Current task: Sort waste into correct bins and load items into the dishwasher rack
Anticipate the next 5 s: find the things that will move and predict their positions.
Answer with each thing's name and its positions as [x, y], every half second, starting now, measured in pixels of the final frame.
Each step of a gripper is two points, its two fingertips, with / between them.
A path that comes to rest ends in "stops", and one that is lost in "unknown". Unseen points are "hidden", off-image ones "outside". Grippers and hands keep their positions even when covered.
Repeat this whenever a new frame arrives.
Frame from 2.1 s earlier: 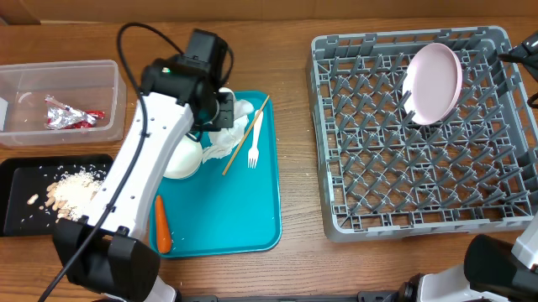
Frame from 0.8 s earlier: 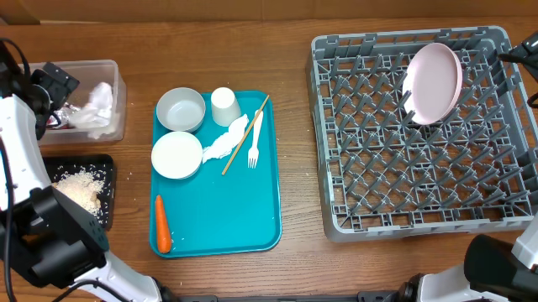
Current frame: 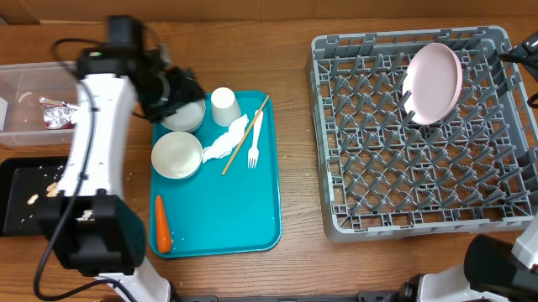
robot's left gripper: [176, 110]/[204, 95] [210, 117]/[235, 116] [216, 130]/[235, 130] [213, 132]/[235, 134] [205, 120]/[231, 122] [150, 142]/[191, 133] [159, 164]/[197, 155] [152, 156]/[189, 143] [87, 171]/[124, 137] [87, 176]/[124, 141] [87, 176]/[124, 141]

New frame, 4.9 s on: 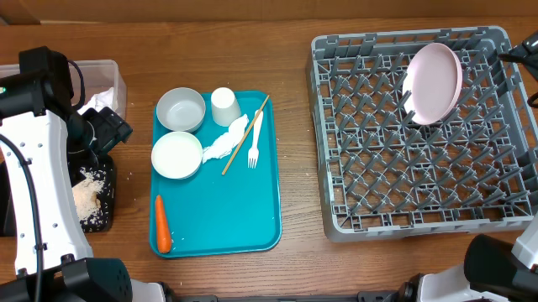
wooden chopstick: [245, 135] [245, 135] [245, 135] [245, 135] [245, 135] [245, 135] [247, 135] [250, 135] [253, 136] [274, 105] [314, 77]
robot's right gripper: [527, 53]/outside [456, 39]/[487, 77] [303, 85]/[351, 98] [225, 130]/[270, 135] [219, 143]/[256, 149] [217, 156]/[245, 161] [224, 163]/[247, 167] [236, 166]/[241, 166] [249, 170]/[250, 170] [260, 144]/[260, 144] [331, 103]/[332, 103]

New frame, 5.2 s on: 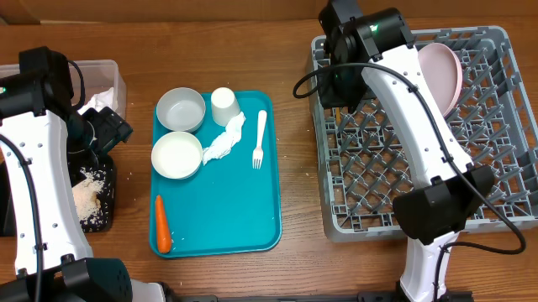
wooden chopstick: [332, 72] [330, 90] [328, 103] [329, 105] hidden hidden hidden hidden hidden hidden hidden
robot's right gripper: [338, 103]/[338, 103] [336, 128]/[336, 128] [336, 133]/[337, 133] [330, 134]/[343, 132] [302, 118]/[340, 116] [236, 128]/[277, 126] [242, 140]/[279, 140] [249, 147]/[283, 146] [234, 149]/[267, 145] [233, 150]/[266, 146] [242, 148]/[271, 145]

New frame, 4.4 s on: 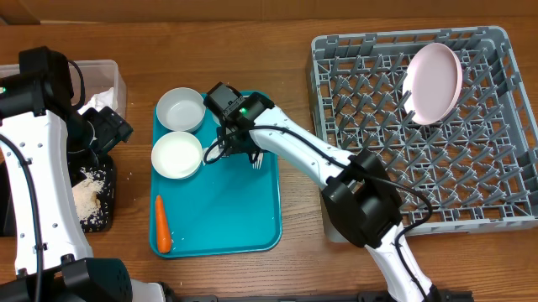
robot's right gripper: [232, 149]/[265, 145] [241, 148]/[272, 145] [242, 147]/[268, 145] [245, 149]/[268, 147] [255, 151]/[262, 150] [260, 153]/[262, 152] [256, 150]/[260, 150] [247, 151]/[264, 150] [251, 148]/[261, 147] [257, 147]/[258, 147] [261, 153]/[261, 153]

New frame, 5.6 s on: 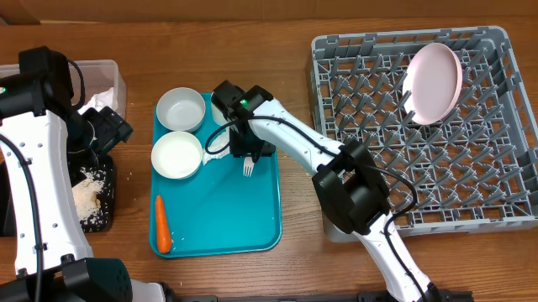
white plastic fork: [252, 148] [253, 150] [254, 154] [253, 148] [303, 109] [337, 82] hidden hidden hidden hidden hidden
robot's right gripper: [245, 155]/[261, 155] [251, 158]/[254, 158] [255, 162]/[257, 162] [253, 156]/[255, 156] [286, 121]/[288, 121] [339, 90]/[341, 90] [329, 93]/[345, 92] [296, 107]/[325, 107] [226, 121]/[267, 124] [224, 136]/[260, 140] [241, 105]/[284, 113]

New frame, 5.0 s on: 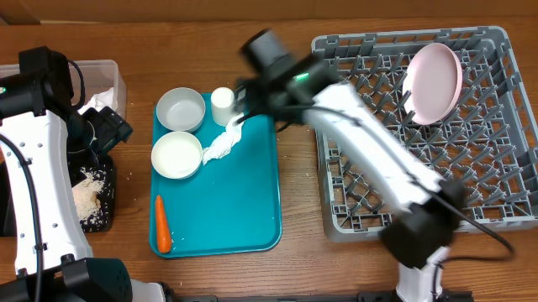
twisted white napkin: [224, 139] [224, 139] [224, 139] [224, 139] [224, 139] [224, 139] [224, 139] [224, 139] [224, 140] [225, 146] [226, 154]
robot's left gripper: [88, 176]/[124, 140] [88, 176]/[124, 140] [89, 174]/[124, 138] [132, 144]/[164, 112] [200, 114]/[245, 114] [210, 131]/[250, 140] [216, 139]/[252, 152] [219, 147]/[252, 163] [218, 148]/[249, 164] [230, 155]/[235, 157] [231, 163]/[231, 163]
robot's right gripper: [241, 105]/[284, 113] [378, 60]/[413, 89] [396, 58]/[429, 90] stops

